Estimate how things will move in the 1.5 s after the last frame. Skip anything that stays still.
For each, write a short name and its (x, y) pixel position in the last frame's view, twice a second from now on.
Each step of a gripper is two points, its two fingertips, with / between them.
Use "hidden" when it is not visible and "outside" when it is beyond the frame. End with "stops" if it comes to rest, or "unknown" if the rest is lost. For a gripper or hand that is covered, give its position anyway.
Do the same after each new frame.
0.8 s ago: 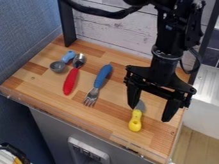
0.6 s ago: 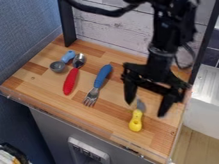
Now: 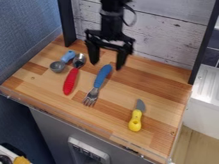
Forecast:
black robot gripper: (94, 64)/(118, 70) (70, 46)/(92, 50) (65, 51)/(85, 56) (60, 56)/(78, 62)

